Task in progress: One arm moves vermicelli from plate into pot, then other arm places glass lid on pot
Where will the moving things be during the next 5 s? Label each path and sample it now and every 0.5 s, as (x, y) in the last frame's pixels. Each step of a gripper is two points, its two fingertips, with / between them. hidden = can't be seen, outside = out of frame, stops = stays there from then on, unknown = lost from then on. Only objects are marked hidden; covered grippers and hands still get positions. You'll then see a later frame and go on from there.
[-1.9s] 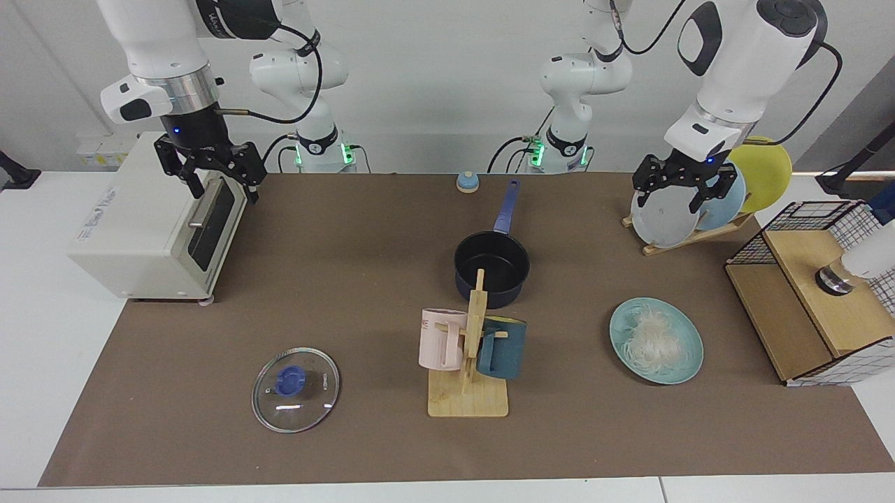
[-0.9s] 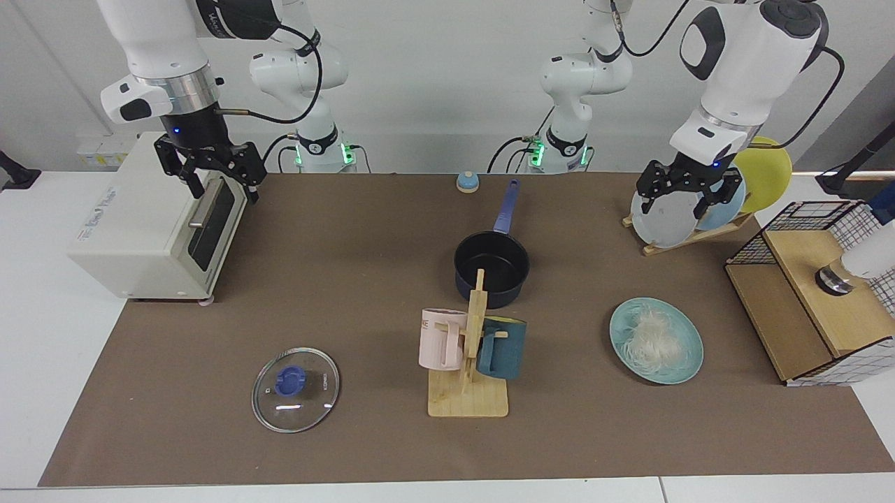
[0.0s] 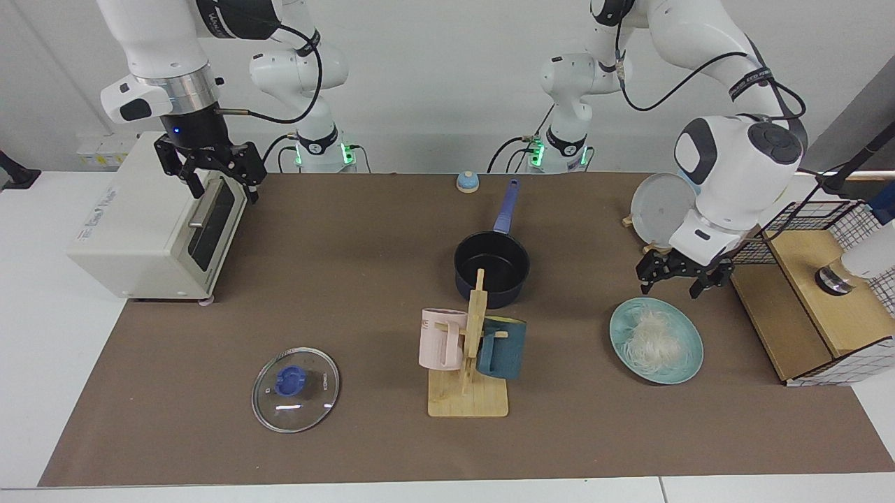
white vermicelli bundle: (653, 341) (653, 341) (653, 341) (655, 344) (657, 345) (671, 326) (672, 302) (584, 268) (522, 256) (501, 261) (494, 265)
robot's left gripper: (645, 291)/(690, 295) (637, 320)/(678, 322) (630, 331)/(669, 332) (627, 340)/(665, 341) (636, 344)/(655, 345) (650, 330)/(668, 330) (639, 272)/(659, 273) (552, 254)/(571, 254) (496, 248)/(512, 247) (482, 262)/(497, 261) (480, 265)/(503, 263)
robot's right gripper: (204, 197)/(254, 203) (204, 197)/(254, 203) (204, 197)/(254, 203) (204, 197)/(254, 203) (204, 197)/(254, 203) (203, 197)/(254, 203) (203, 197)/(254, 203) (203, 195)/(254, 201) (192, 218)/(244, 226) (201, 325)/(253, 330) (232, 368)/(279, 371)

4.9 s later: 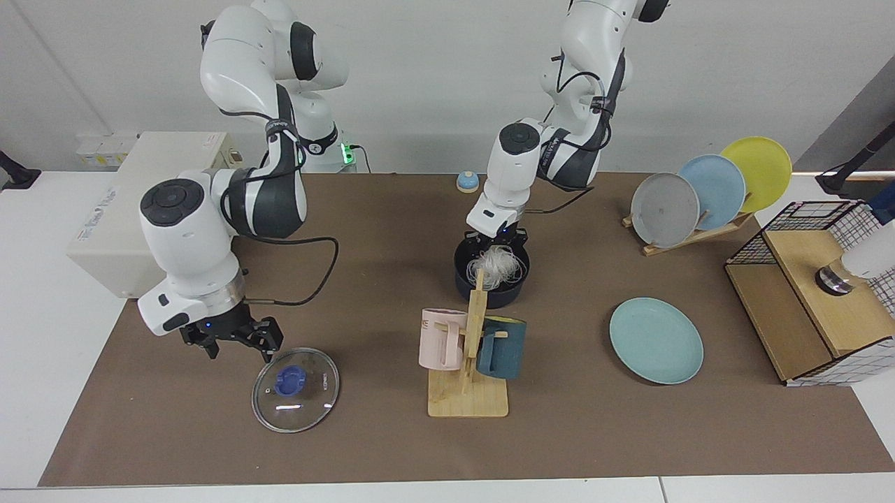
glass lid with blue knob: (295, 390) (295, 390) (295, 390) (297, 389) (304, 388) (311, 307) (335, 237) (425, 227) (479, 245) (497, 263) (494, 263)
robot's left gripper: (480, 265)/(502, 263) (504, 265)/(543, 262) (584, 274)/(626, 275) (598, 257)/(642, 259) (649, 228)/(697, 230) (643, 217)/(692, 220) (651, 217)/(700, 222) (652, 217)/(701, 223) (651, 211)/(699, 216) (647, 206)/(695, 211) (645, 204)/(693, 210)
robot's right gripper: (229, 366)/(277, 369) (252, 381)/(297, 383) (268, 388)/(312, 390) (278, 390)/(311, 390) (289, 389)/(316, 389) (299, 318)/(328, 320) (334, 217)/(362, 220) (426, 225)/(452, 227) (481, 251)/(505, 254) (487, 260)/(511, 262) (480, 260)/(504, 262)

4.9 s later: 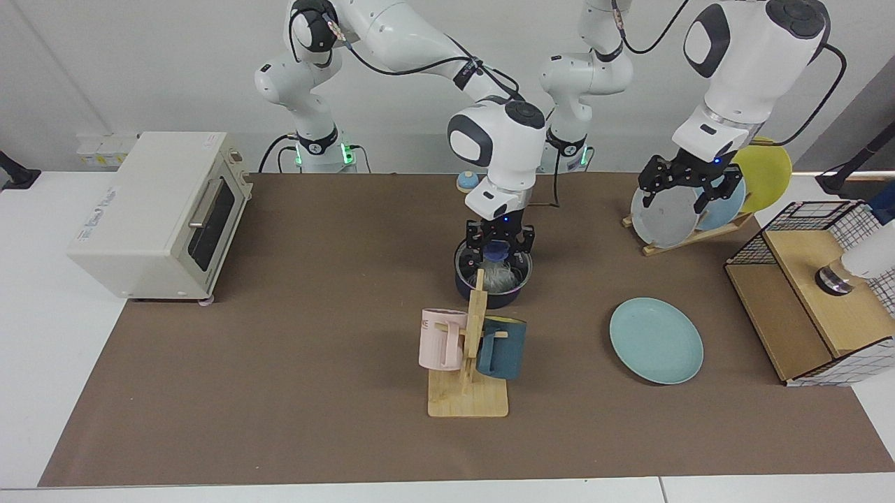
robot's right gripper: (481, 261)/(504, 263) (479, 259)/(503, 261) (479, 259)/(503, 261) (479, 258)/(503, 261) (481, 258)/(502, 260) (475, 253)/(511, 256) (473, 250)/(512, 254) (459, 246)/(484, 250) (462, 245)/(481, 248) (461, 245)/(461, 245) (465, 243)/(465, 243)

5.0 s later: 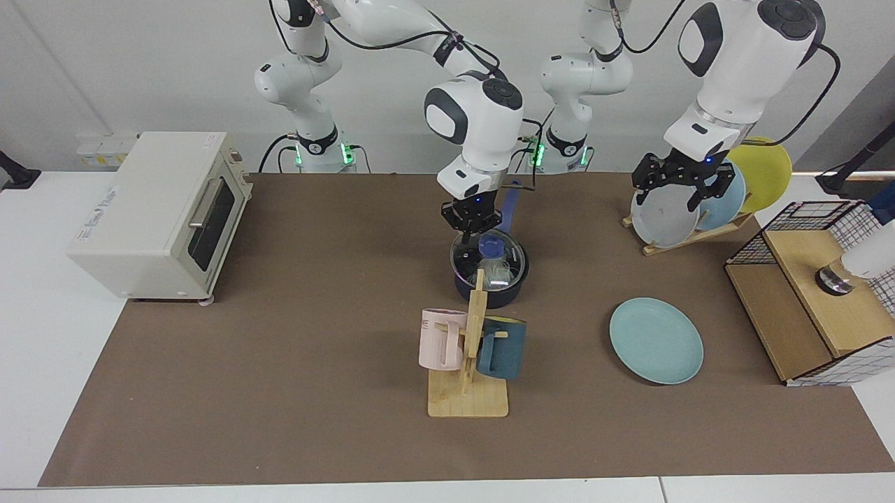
robot's right gripper: (465, 243)/(465, 243) (465, 243)/(466, 243) (467, 245)/(467, 245) (466, 246)/(467, 246) (469, 249)/(469, 249) (469, 250)/(469, 250) (469, 251)/(470, 251) (456, 244)/(456, 244) (356, 241)/(357, 241) (240, 242)/(242, 242) (219, 218)/(247, 222)

